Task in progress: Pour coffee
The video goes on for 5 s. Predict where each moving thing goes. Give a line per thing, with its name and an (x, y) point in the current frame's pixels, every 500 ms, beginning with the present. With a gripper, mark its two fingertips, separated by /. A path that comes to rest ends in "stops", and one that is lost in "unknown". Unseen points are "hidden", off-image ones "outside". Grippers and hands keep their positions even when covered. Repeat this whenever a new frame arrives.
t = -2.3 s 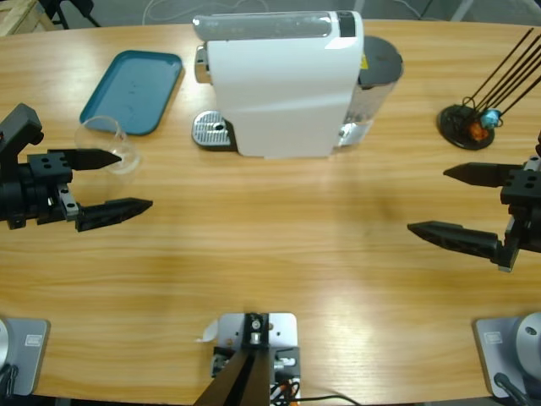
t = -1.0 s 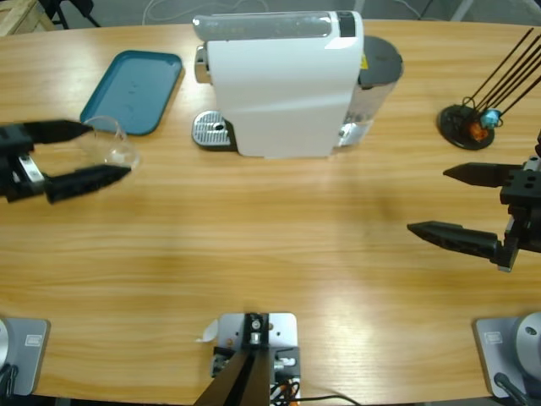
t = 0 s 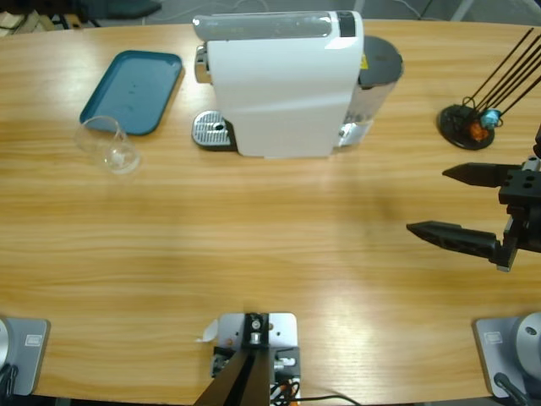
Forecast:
silver coffee machine lid: (262, 26) (262, 26) (262, 26) (262, 26) (262, 26) (263, 19) (298, 13) (326, 10) stops
robot's left gripper: outside (151, 13)/outside (161, 20)/outside (168, 23)/outside (172, 1)/(172, 1) (177, 8)/(177, 8) outside outside outside outside outside
robot's right gripper: (436, 231)/(468, 177) (436, 231)/(468, 177) (436, 231)/(468, 177) (437, 231)/(469, 177) (437, 231)/(469, 177) (437, 231)/(469, 177) (438, 230)/(470, 177) (438, 231)/(470, 177) (434, 211)/(468, 159) (471, 144)/(518, 129) (496, 113)/(539, 118)

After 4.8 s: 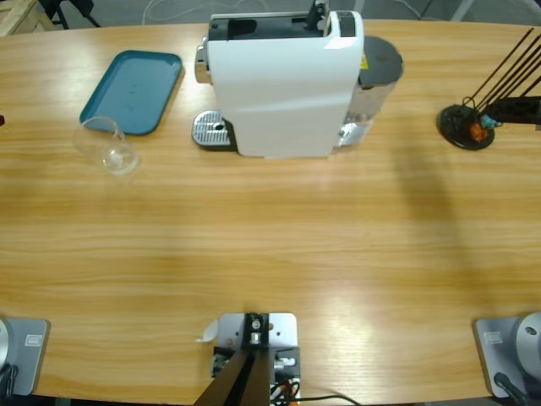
blue coffee capsule: (490, 118) hidden hidden hidden hidden hidden hidden hidden (498, 106) (509, 95) hidden
robot's left gripper: outside outside outside outside outside outside outside outside outside/(0, 127) outside/(2, 127) outside/(6, 136)
robot's right gripper: (507, 110)/outside (496, 116)/(539, 123) (498, 112)/(531, 120) (489, 115)/(521, 122) (492, 117)/(520, 123) (492, 122)/(517, 128) (493, 120)/(517, 126) (499, 124)/(501, 125) (501, 123)/(501, 123) outside outside

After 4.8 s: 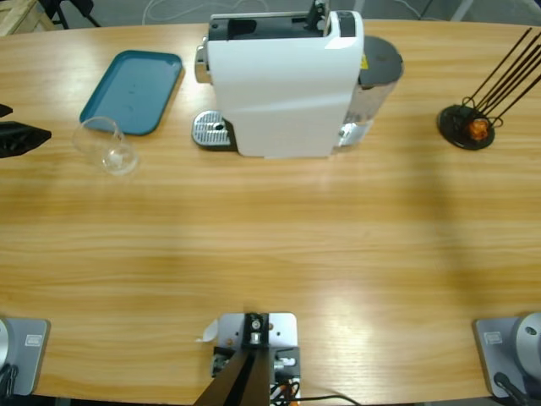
blue coffee capsule: hidden hidden (469, 137) (365, 79) (262, 22) (235, 11) (238, 16) (238, 14) hidden hidden hidden
robot's left gripper: outside/(3, 129) outside/(8, 141) outside/(3, 131) outside/(14, 106) (21, 86)/(52, 122) (33, 102)/(64, 139) (34, 108)/(67, 144) (33, 110)/(66, 146) (32, 109)/(65, 145) (27, 111)/(61, 148) (22, 110)/(57, 146)
robot's right gripper: outside outside (503, 152)/(503, 152) (339, 78)/(339, 78) (264, 20)/(264, 20) (258, 0)/(258, 0) (252, 6)/(252, 6) (258, 6)/(258, 1) (255, 29)/outside (219, 64)/outside outside

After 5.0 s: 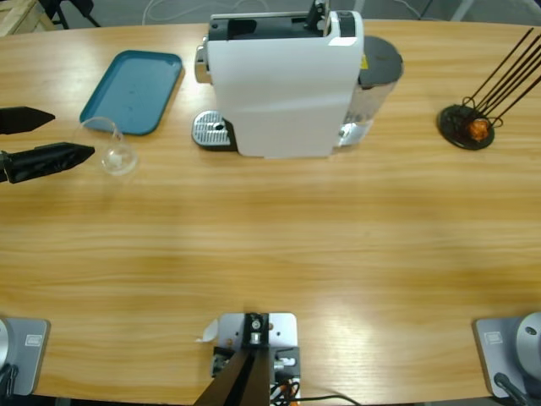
silver coffee machine lid: (326, 10) (326, 10) (326, 10) (324, 10) (317, 10) (307, 10) (298, 10) hidden hidden hidden (262, 23)
robot's left gripper: (22, 110)/(57, 146) (21, 107)/(56, 144) (21, 105)/(56, 142) (23, 106)/(58, 142) (25, 108)/(60, 145) (28, 115)/(63, 151) (29, 116)/(64, 153) (33, 119)/(68, 155) (36, 122)/(70, 158) (38, 124)/(73, 159) (40, 125)/(74, 161)
robot's right gripper: outside outside outside outside outside outside outside (236, 5)/(236, 5) outside (249, 6)/(249, 6) (246, 22)/(246, 22)

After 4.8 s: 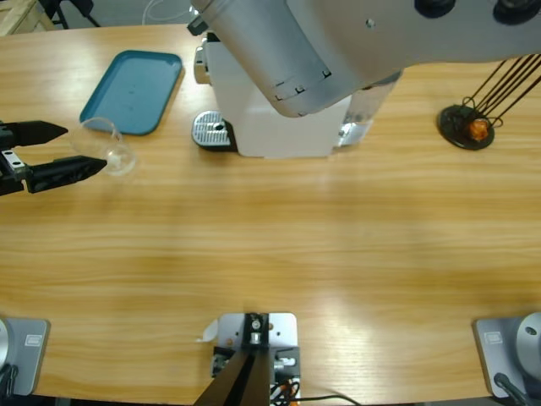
robot's left gripper: (39, 124)/(73, 160) (40, 125)/(74, 161) (39, 126)/(74, 162) (40, 128)/(74, 164) (40, 131)/(74, 167) (49, 136)/(83, 172) (56, 140)/(89, 175) (58, 141)/(91, 176) (60, 142)/(93, 177) (60, 142)/(93, 177) (26, 120)/(63, 158)
robot's right gripper: (248, 12)/(248, 12) (240, 25)/(240, 25) (232, 137)/(278, 78) (301, 94)/(309, 84) (434, 0)/(434, 0) outside outside outside outside outside (365, 54)/(412, 9)

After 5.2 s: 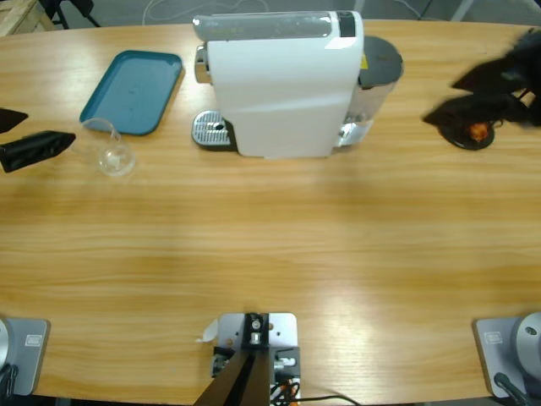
clear glass cup: (104, 147) (104, 147) (104, 147) (107, 149) (131, 143) (164, 123) (182, 111) (195, 111) stops
robot's left gripper: outside/(43, 136) (24, 142)/(70, 153) (61, 136)/(106, 146) (79, 128)/(108, 132) (106, 124)/(130, 132) (143, 89)/(163, 101) (173, 78)/(191, 92) (181, 75)/(212, 103) (172, 81)/(203, 111) (119, 94)/(157, 121) (113, 80)/(154, 98)
robot's right gripper: (440, 123)/(485, 73) (492, 172)/(536, 121) (509, 188)/outside (508, 192)/outside (513, 194)/outside (529, 193)/outside (533, 189)/outside (535, 181)/outside (532, 181)/outside stops

